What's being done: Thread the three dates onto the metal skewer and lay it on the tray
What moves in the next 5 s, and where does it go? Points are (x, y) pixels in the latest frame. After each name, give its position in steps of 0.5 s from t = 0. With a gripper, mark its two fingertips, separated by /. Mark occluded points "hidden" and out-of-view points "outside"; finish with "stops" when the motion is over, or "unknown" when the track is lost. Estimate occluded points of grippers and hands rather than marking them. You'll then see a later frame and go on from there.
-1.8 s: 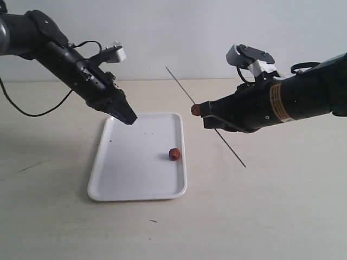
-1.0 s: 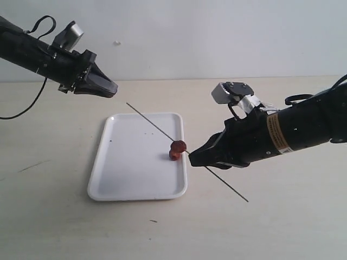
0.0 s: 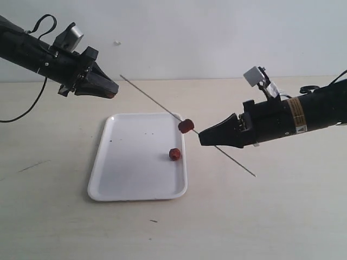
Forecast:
thin metal skewer: (188, 126) (188, 130) (188, 134) (188, 136) (188, 139) (188, 136) stops
red date: (186, 126) (187, 131) (187, 135) (188, 138) (188, 141) (188, 138) stops
red date: (111, 93) (115, 92) (119, 91) (120, 88) (120, 86) (122, 87) (124, 88) (121, 87) (119, 87) (120, 86) (121, 86)
robot's left gripper: (114, 96)/(118, 92) (118, 91)/(122, 86) (122, 94)/(127, 89) (124, 91)/(129, 86) (123, 90)/(128, 84) (123, 90)/(128, 85) (128, 92)/(133, 86) (125, 91)/(130, 85) (122, 92)/(127, 87) (123, 89)/(128, 84) (124, 89)/(129, 84)
robot's right gripper: (198, 139)/(199, 139) (200, 153)/(200, 153) (198, 147)/(199, 147) (198, 147)/(199, 147) (198, 151)/(199, 151) (198, 149)/(198, 149) (198, 149)/(198, 148) stops

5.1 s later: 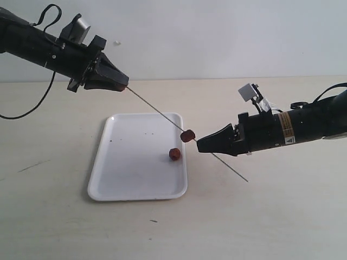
thin metal skewer: (187, 134) (188, 137) (186, 136) (182, 133) (179, 130) (177, 127) (175, 124) (174, 112) (177, 87) (195, 75) (219, 94)
red date: (188, 136) (188, 139) (186, 139) (182, 137) (179, 134) (177, 132) (177, 129) (177, 119) (179, 95) (197, 84) (220, 99)
red date: (121, 86) (133, 87) (142, 92) (151, 98) (159, 104) (162, 106) (163, 108) (164, 98) (170, 72) (187, 59) (211, 76)
robot's left gripper: (125, 89)/(130, 84) (139, 92)/(144, 87) (145, 93)/(150, 88) (149, 95)/(154, 91) (164, 111)/(170, 107) (166, 112)/(171, 108) (161, 117)/(179, 108) (161, 106)/(177, 99) (150, 102)/(166, 99) (151, 128)/(166, 129) (160, 131)/(182, 141)
robot's right gripper: (197, 146)/(197, 146) (197, 150)/(197, 150) (183, 155)/(184, 155) (182, 151)/(182, 151) (180, 145)/(180, 145) (179, 143)/(180, 142) (179, 139)/(179, 139) (179, 128)/(179, 127) (181, 106)/(181, 106) (200, 95)/(201, 95) (219, 109)/(220, 109)

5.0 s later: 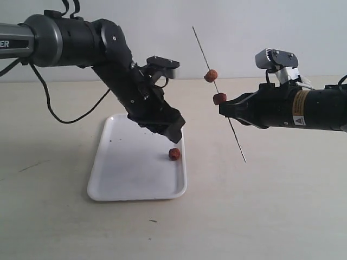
thin metal skewer: (219, 94) (219, 94) (218, 94) (218, 94) (218, 96) (216, 111) (200, 146) (164, 149) (164, 153) (164, 148) (164, 144)
red date: (220, 99) (219, 98) (219, 98) (219, 98) (218, 100) (216, 114) (199, 146) (162, 147) (161, 150) (162, 145) (163, 142)
red date: (211, 76) (211, 76) (210, 75) (210, 75) (210, 77) (205, 91) (186, 122) (153, 120) (153, 123) (154, 119) (155, 116)
red date: (175, 154) (175, 154) (174, 154) (174, 154) (172, 154) (163, 139) (139, 88) (129, 71) (131, 62) (140, 61) (141, 61)
robot's left gripper: (160, 131)/(182, 141) (166, 158)/(192, 162) (165, 153)/(191, 155) (169, 157)/(185, 159) (172, 158)/(182, 159) (162, 142)/(170, 142) (134, 83)/(139, 78) (130, 75)/(133, 70) (132, 67)/(135, 61) (141, 65)/(145, 59) (140, 66)/(146, 57)
robot's right gripper: (219, 109)/(220, 109) (220, 108)/(220, 108) (219, 108)/(219, 108) (219, 108)/(219, 108) (218, 108)/(219, 108) (218, 121)/(218, 121) (208, 164)/(208, 164) (161, 158)/(162, 158) (160, 161)/(161, 161) (160, 156)/(161, 156) (162, 150)/(162, 150)

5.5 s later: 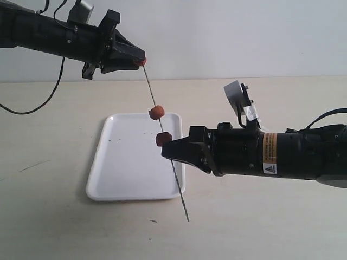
thin metal skewer: (165, 140) (164, 130) (162, 99) (161, 84) (161, 87) (162, 87) (168, 93) (165, 107) (160, 121) (156, 126) (143, 136)
red date: (164, 139) (163, 129) (161, 100) (160, 85) (160, 87) (160, 87) (166, 93) (163, 106) (159, 119) (156, 124) (143, 134)
red date: (157, 113) (156, 104) (152, 81) (150, 69) (151, 71) (152, 71) (157, 78) (154, 92) (152, 104) (153, 107) (142, 120)
red date: (140, 60) (143, 61) (145, 62) (146, 62) (146, 64) (147, 63) (153, 69) (149, 83) (149, 96) (152, 99) (142, 113)
robot's left gripper: (140, 67)/(147, 57) (143, 67)/(150, 58) (150, 68)/(157, 59) (149, 68)/(156, 58) (149, 69)/(156, 60) (146, 73)/(160, 57) (129, 68)/(140, 53) (108, 72)/(108, 71) (67, 88)/(67, 88) (67, 80)/(67, 80) (68, 81)/(68, 81)
robot's right gripper: (162, 150)/(162, 150) (161, 146)/(161, 146) (157, 97)/(158, 98) (161, 89)/(161, 89) (161, 93)/(162, 94) (161, 93)/(162, 93) (168, 100)/(169, 100) (166, 111)/(167, 111) (156, 127)/(157, 127) (152, 132)/(153, 132) (137, 142)/(138, 142)

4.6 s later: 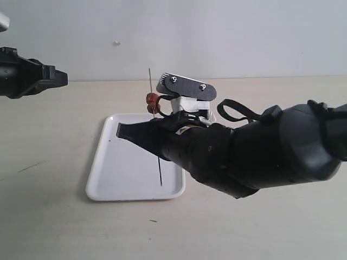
thin metal skewer: (156, 127) (141, 138) (145, 151) (148, 156) (149, 159) stops
red date: (155, 125) (141, 135) (145, 148) (148, 153) stops
red date: (153, 108) (140, 121) (145, 135) (147, 140) stops
red date: (152, 99) (140, 115) (145, 129) (146, 134) stops
robot's left gripper: (67, 80)/(68, 80) (68, 81)/(68, 81) (71, 81)/(71, 81) (71, 81)/(71, 81) (71, 81)/(71, 81) (32, 69)/(32, 69) outside outside stops
robot's right gripper: (152, 133)/(153, 133) (138, 144)/(139, 144) (143, 155)/(144, 155) (137, 162)/(150, 164) (134, 156)/(152, 158) (156, 108)/(176, 107) (208, 66)/(208, 66) outside outside outside outside

